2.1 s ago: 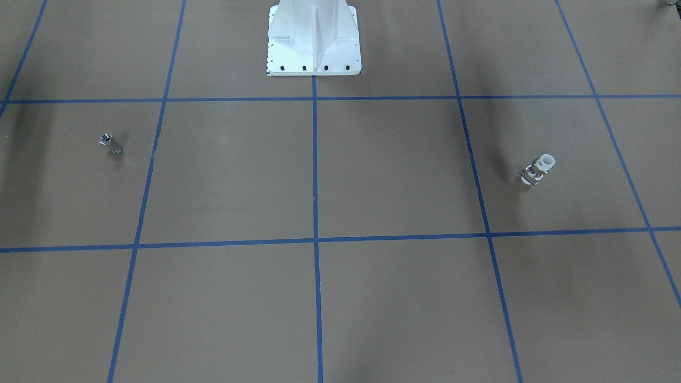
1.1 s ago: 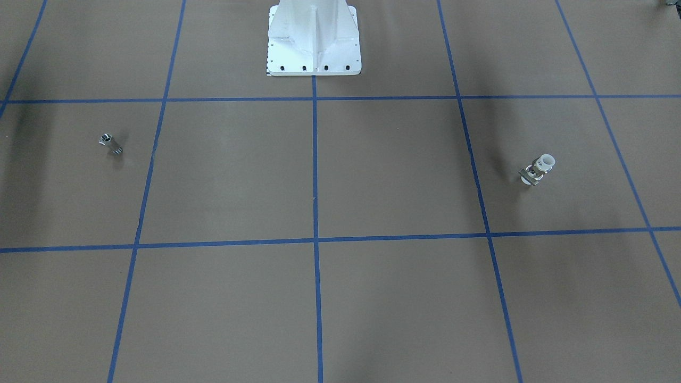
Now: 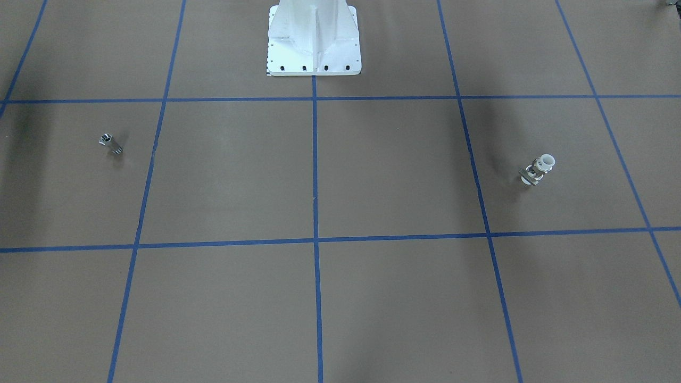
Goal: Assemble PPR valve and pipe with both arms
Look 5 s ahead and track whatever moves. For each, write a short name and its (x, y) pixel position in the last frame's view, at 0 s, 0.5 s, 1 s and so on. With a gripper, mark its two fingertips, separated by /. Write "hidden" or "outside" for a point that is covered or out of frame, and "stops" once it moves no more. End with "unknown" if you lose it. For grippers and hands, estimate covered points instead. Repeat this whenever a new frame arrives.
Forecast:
white PPR valve: (537, 170) (537, 170) (537, 170) (537, 170) (537, 170) (537, 170) (494, 170) (447, 170) (399, 169) (348, 175) (316, 180)
robot's left gripper: outside (636, 171)/(597, 159) (582, 176)/(545, 171) (556, 172)/(521, 167) (555, 170)/(520, 165) (554, 171)/(524, 167) (542, 171)/(525, 168) (516, 177)/(498, 175) (422, 170)/(404, 171) (345, 175)/(327, 179) (327, 177)/(310, 181)

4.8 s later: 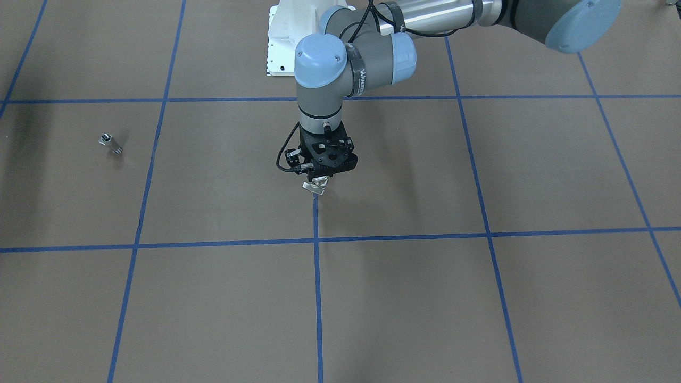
robot's left gripper: (330, 177)/(312, 181) (324, 179)/(307, 182) (329, 177)/(299, 182) (355, 165)/(315, 168) (482, 154)/(437, 150) outside/(628, 138) outside outside stops
robot's right gripper: outside outside outside outside outside outside (40, 148)/outside (65, 142)/(24, 147) (106, 145)/(67, 147) (121, 143)/(87, 144) (120, 141)/(95, 142)

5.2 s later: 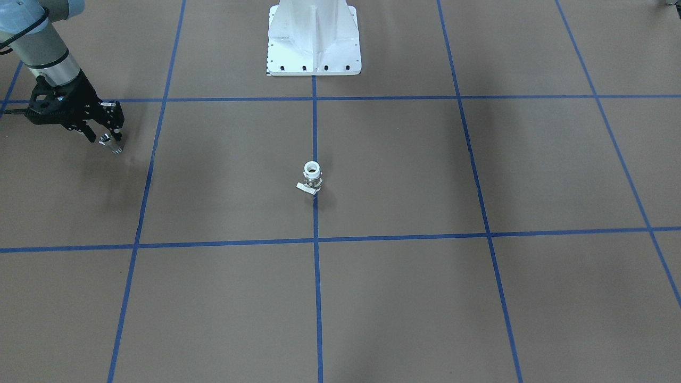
small metal pipe fitting: (111, 143) (111, 143) (127, 147) (155, 155) (183, 163) (231, 160) (279, 157) (305, 155) (308, 155) stops
robot's right gripper: (119, 140)/(95, 141) (115, 141)/(102, 141) (115, 140)/(104, 140) (134, 150)/(123, 151) (188, 157)/(175, 157) (237, 146)/(224, 145) (298, 151)/(286, 148) (315, 154)/(303, 151) stops

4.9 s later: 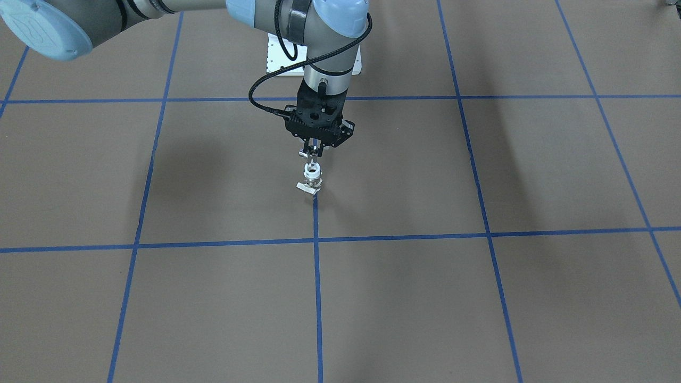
robot's right gripper: (318, 154)/(306, 151) (317, 158)/(305, 154) (317, 158)/(306, 155) (317, 158)/(305, 155) (318, 161)/(307, 157) (317, 165)/(306, 162) (322, 165)/(300, 160) (322, 175)/(279, 166) (233, 218)/(178, 216) (56, 252)/outside outside

